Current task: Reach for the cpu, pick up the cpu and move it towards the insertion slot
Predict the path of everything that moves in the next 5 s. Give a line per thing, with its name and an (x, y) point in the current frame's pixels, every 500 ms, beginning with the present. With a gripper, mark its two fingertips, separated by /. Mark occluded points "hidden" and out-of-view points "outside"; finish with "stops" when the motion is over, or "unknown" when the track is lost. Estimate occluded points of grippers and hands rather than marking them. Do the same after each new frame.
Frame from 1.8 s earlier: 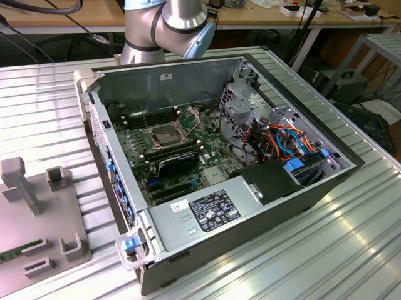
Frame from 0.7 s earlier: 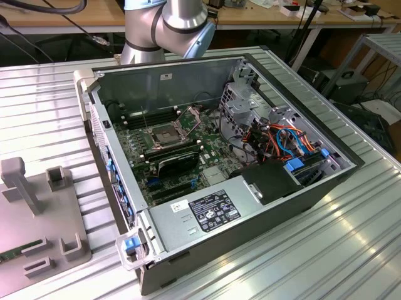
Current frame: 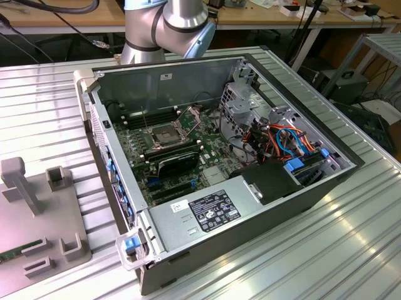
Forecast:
gripper: outside outside outside outside outside outside outside outside outside outside (5, 153)/outside

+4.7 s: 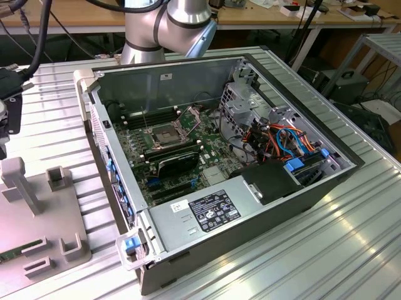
silver square CPU: hidden hidden (2, 155) (6, 153) (9, 152) (14, 150) (19, 149) (25, 147) (31, 146) (37, 145) (43, 144)
gripper: (1, 154)/outside (8, 153)/outside (16, 151)/outside (24, 149)/outside (29, 148)/outside (36, 147)/outside (41, 146)/outside (47, 145)/(7, 153) (52, 144)/(13, 152) (58, 142)/(20, 150) (63, 141)/(25, 149)

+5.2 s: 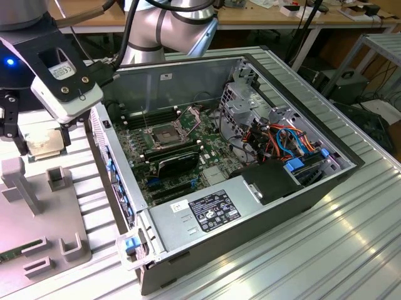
silver square CPU: (45, 143) (50, 142) (56, 141) (62, 139) (67, 138) (72, 136) (77, 135) (82, 133) (88, 132) (95, 130) (101, 129)
gripper: (64, 141)/(27, 149) (69, 140)/(32, 147) (74, 139)/(38, 146) (80, 138)/(45, 145) (84, 136)/(49, 143) (88, 134)/(53, 141) (93, 132)/(59, 139) (99, 130)/(66, 137) (104, 129)/(71, 135) (111, 127)/(79, 133) (116, 126)/(85, 132)

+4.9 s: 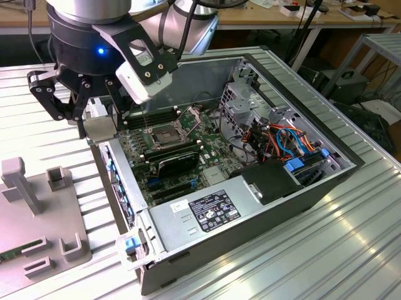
silver square CPU: (100, 129) (106, 128) (111, 126) (116, 125) (122, 123) (127, 122) (132, 120) (138, 118) (143, 113) (149, 109) (151, 105)
gripper: (115, 126)/(83, 132) (120, 125)/(89, 131) (125, 124)/(95, 130) (130, 123)/(101, 129) (136, 122)/(107, 127) (140, 120)/(112, 126) (145, 119)/(117, 124) (151, 116)/(124, 121) (158, 112)/(131, 117) (161, 108)/(136, 112) (162, 104)/(137, 108)

